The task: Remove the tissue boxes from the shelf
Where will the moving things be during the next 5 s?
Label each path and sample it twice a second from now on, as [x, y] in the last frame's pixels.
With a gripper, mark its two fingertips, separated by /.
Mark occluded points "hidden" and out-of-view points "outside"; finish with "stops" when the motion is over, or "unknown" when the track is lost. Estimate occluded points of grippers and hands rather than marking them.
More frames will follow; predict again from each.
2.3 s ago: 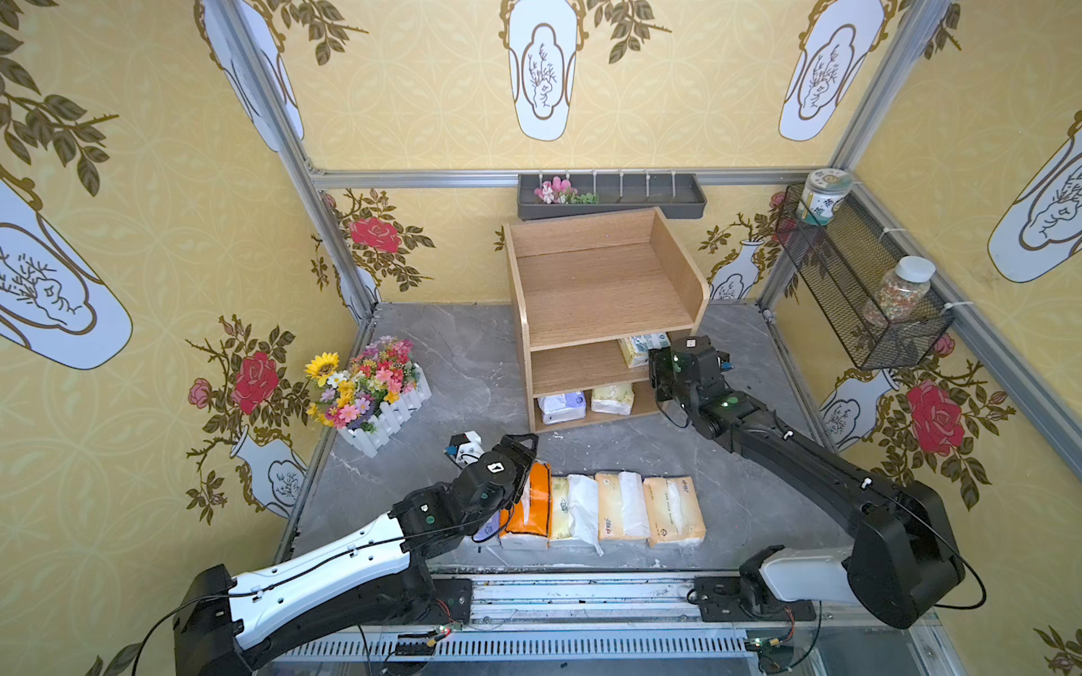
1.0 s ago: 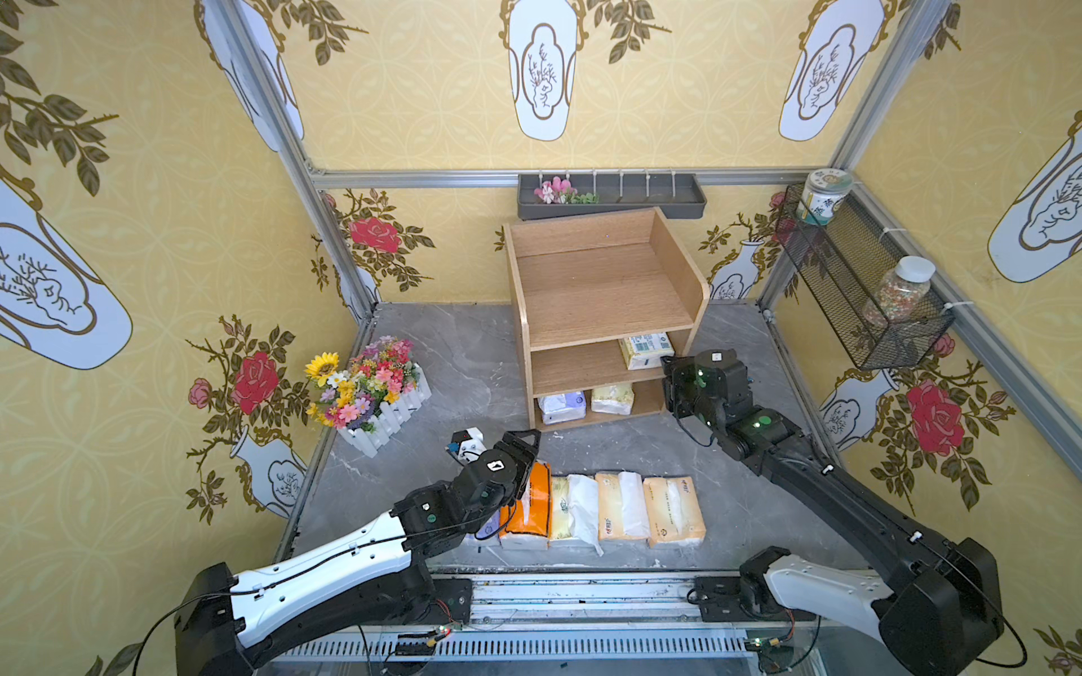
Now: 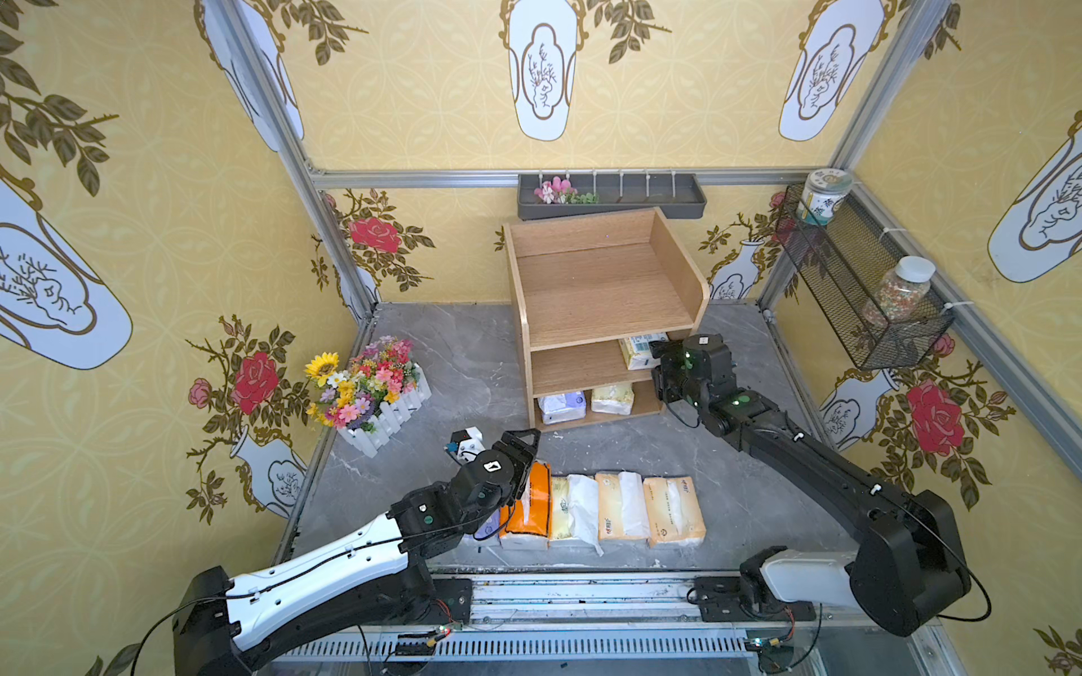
robot's left gripper: [529, 459]/[538, 431] [529, 459]/[538, 432] [528, 459]/[537, 433] [528, 460]/[538, 433] [528, 460]/[537, 433] [528, 459]/[537, 433] [528, 460]/[537, 433] [529, 460]/[538, 434] [560, 449]/[571, 418] [580, 434]/[589, 405] [575, 435]/[583, 407]
robot's right gripper: [652, 343]/[654, 369] [651, 341]/[653, 369] [650, 341]/[652, 366] [650, 347]/[651, 362] [650, 347]/[650, 360] [649, 345]/[649, 356] [652, 350]/[652, 350] [662, 357]/[662, 359] [674, 385]/[674, 387] [664, 362]/[675, 400] [657, 353]/[664, 389]

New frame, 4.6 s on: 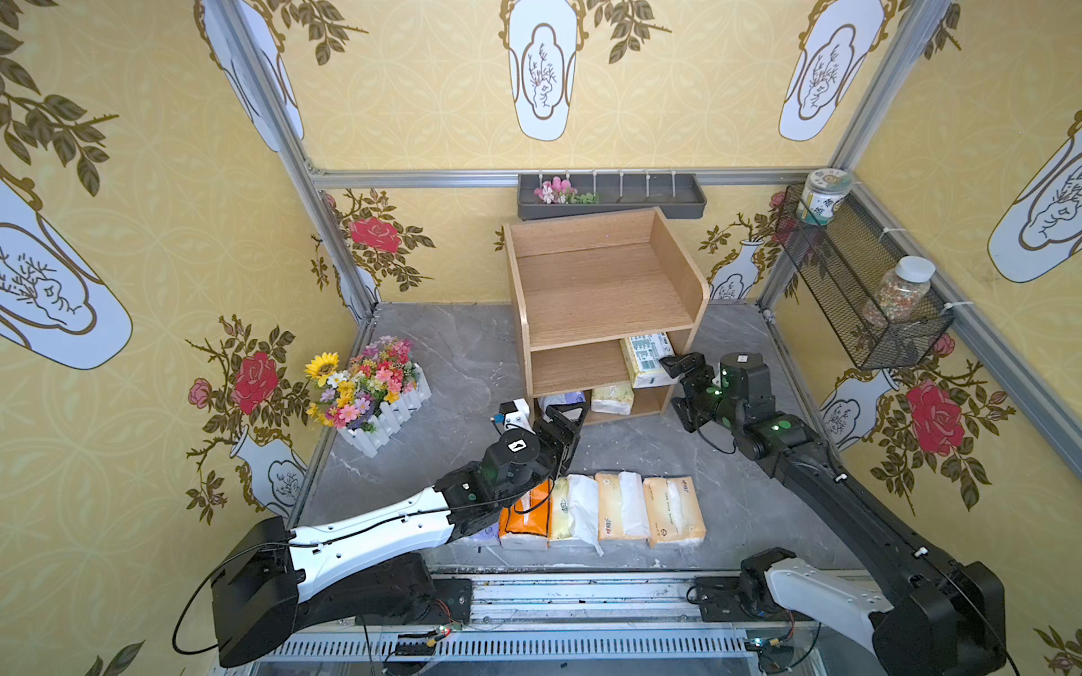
green and white printed tissue pack: [647, 358] [647, 358] [651, 360] [663, 370] [661, 382] [664, 406] [680, 414] [719, 453] [739, 487] [738, 503] [735, 509]
robot's left gripper: [578, 434]/[587, 405] [574, 436]/[582, 407] [572, 437]/[579, 408] [582, 435]/[586, 403] [620, 415]/[627, 382] [646, 404]/[654, 378] [665, 400]/[669, 389] [713, 438]/[726, 429] [745, 483]/[761, 478] [728, 497]/[744, 493] [715, 485]/[748, 476]
robot's right gripper: [662, 360]/[672, 398] [658, 355]/[663, 387] [665, 362]/[667, 376] [679, 376]/[679, 387] [680, 388]/[681, 400] [680, 407]/[681, 421] [699, 405]/[711, 437] [772, 401]/[813, 435] [784, 421]/[825, 456] [784, 430]/[824, 463] [787, 430]/[825, 462]

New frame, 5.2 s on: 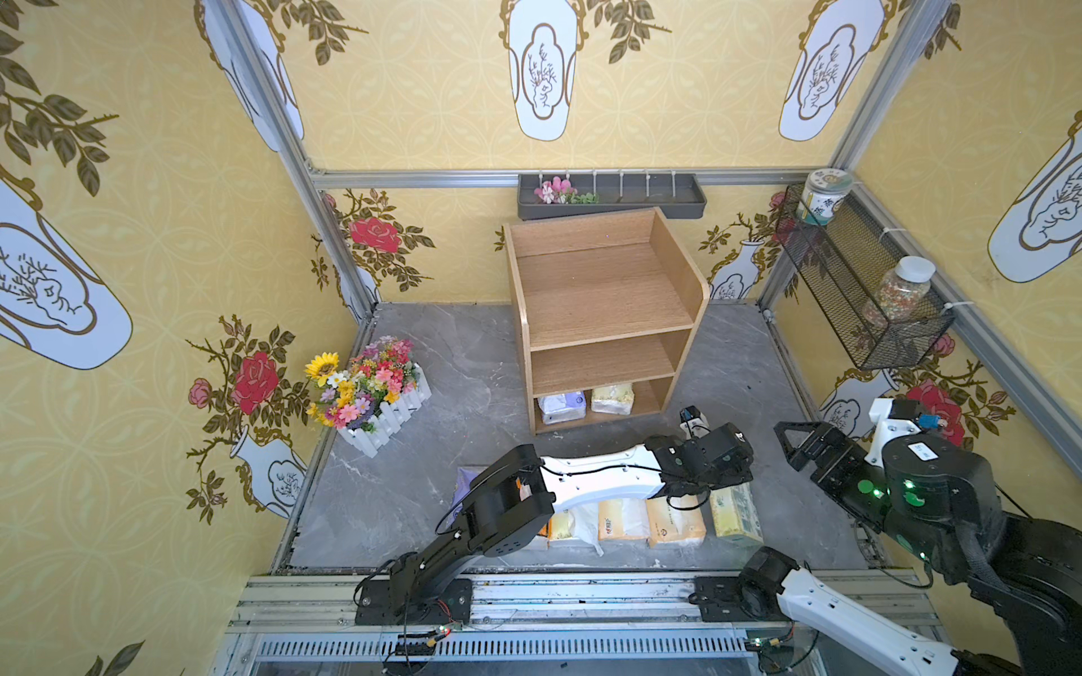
robot's left gripper: [710, 474]/[746, 464] [660, 460]/[691, 444] [582, 452]/[602, 427] [543, 452]/[558, 425] [530, 455]/[543, 427] [526, 456]/[538, 429] [525, 456]/[537, 429] [525, 456]/[537, 429] [525, 456]/[537, 428] [530, 455]/[542, 427] [572, 461]/[582, 427]
robot's right gripper: [775, 425]/[815, 457] [736, 422]/[778, 451] [658, 427]/[695, 451] [624, 430]/[652, 447] [621, 413]/[637, 427] [630, 406]/[639, 421] [627, 404]/[634, 417] [628, 403]/[634, 415] [629, 409]/[629, 410] [632, 403]/[633, 404] [648, 424]/[648, 426]

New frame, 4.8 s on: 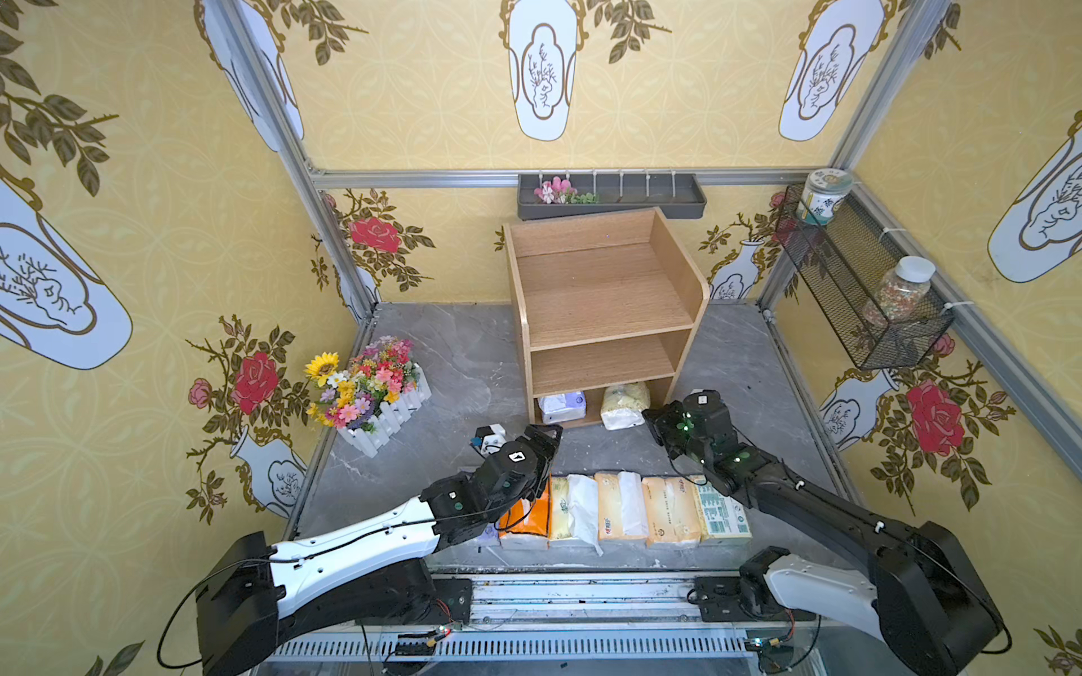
pale yellow tissue pack: [626, 404] [634, 416] [641, 421] [644, 421] [639, 422] [632, 414] [604, 432] [578, 440] [567, 448] [558, 450] [529, 457]
robot's left gripper: [549, 460]/[560, 428] [598, 456]/[603, 420] [626, 450]/[627, 412] [636, 452]/[636, 413] [638, 436]/[636, 411] [626, 417]/[624, 406] [595, 430]/[596, 421] [567, 443]/[567, 434] [561, 448]/[561, 440] [552, 453]/[554, 433] [445, 430]/[467, 392]
robot's right gripper: [644, 412]/[644, 413] [649, 413]/[649, 415] [653, 416]/[653, 417] [657, 411]/[658, 413] [658, 429]/[659, 430] [658, 426]/[668, 449] [640, 427]/[667, 455] [593, 439]/[615, 465] [572, 431]/[585, 457] [564, 443]/[568, 452] [541, 451]/[548, 457]

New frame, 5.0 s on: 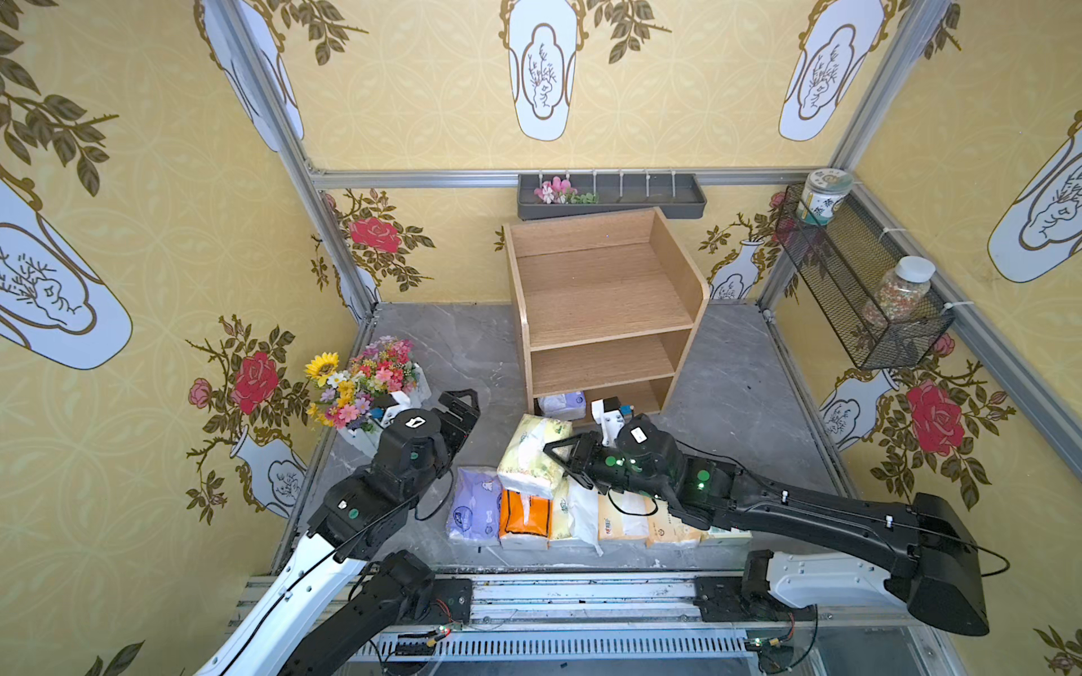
pale yellow tissue pack: [534, 455] [450, 485] [428, 498] stops
robot's left gripper: [454, 430]/[476, 393] [350, 410]/[384, 367] [344, 419]/[377, 374] [358, 419]/[388, 375] [385, 401]/[413, 361] [449, 433]/[468, 395] [466, 438]/[481, 400] [468, 444]/[481, 405] [480, 440]/[495, 403] [488, 439]/[502, 402] [491, 444]/[504, 407]
robot's right gripper: [545, 449]/[551, 455] [455, 480]/[465, 481] [418, 497]/[428, 497] [410, 491]/[444, 489] [456, 462]/[494, 460] [564, 437]/[592, 450] [580, 416]/[603, 426] [575, 410]/[594, 420] [571, 401]/[584, 415] [577, 396]/[589, 410] [573, 395]/[583, 407]

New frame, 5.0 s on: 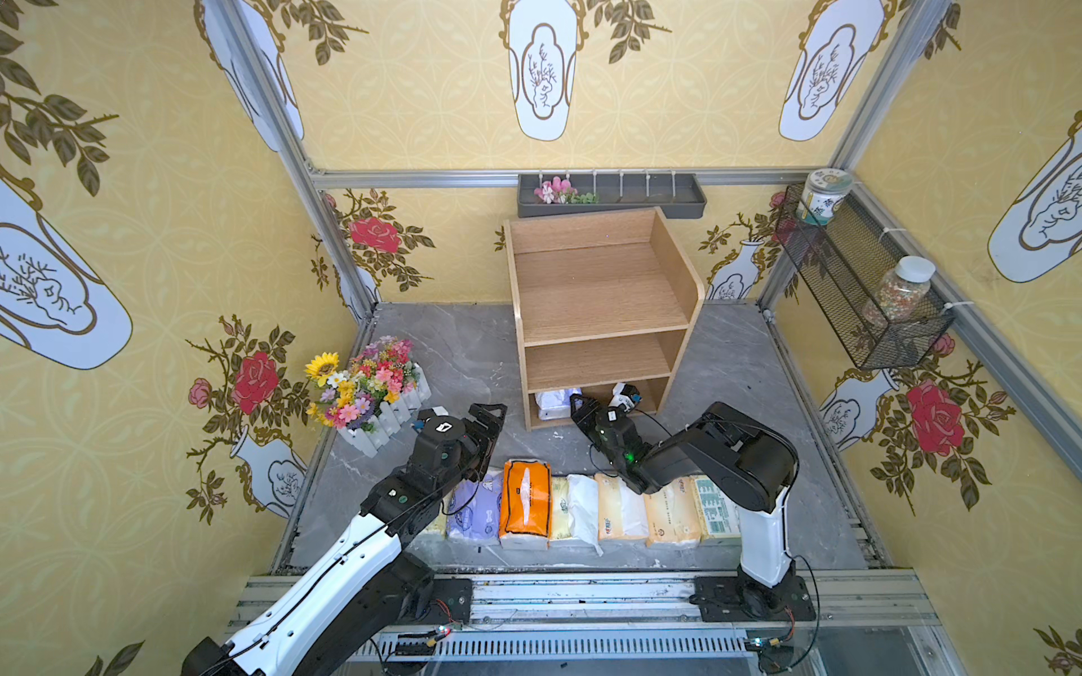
white and lavender tissue pack: [558, 399] [562, 398] [577, 401] [598, 417] [595, 437] [570, 452] [549, 452] [515, 457] [485, 433] stops
robot's left gripper: [491, 444]/[505, 407] [491, 444]/[504, 407] [498, 444]/[508, 407] [507, 442]/[515, 404] [514, 453]/[522, 415] [521, 460]/[526, 421] [520, 462]/[523, 421] [455, 453]/[464, 409] [420, 465]/[433, 420] stops
robot's right gripper: [573, 395]/[583, 407] [577, 397]/[578, 399] [596, 399]/[597, 401] [624, 421]/[626, 424] [628, 437]/[629, 439] [598, 451]/[600, 453] [586, 445]/[587, 447] [536, 458]/[538, 460] [499, 434]/[501, 436] [498, 430]/[501, 431] [487, 427]/[514, 438]

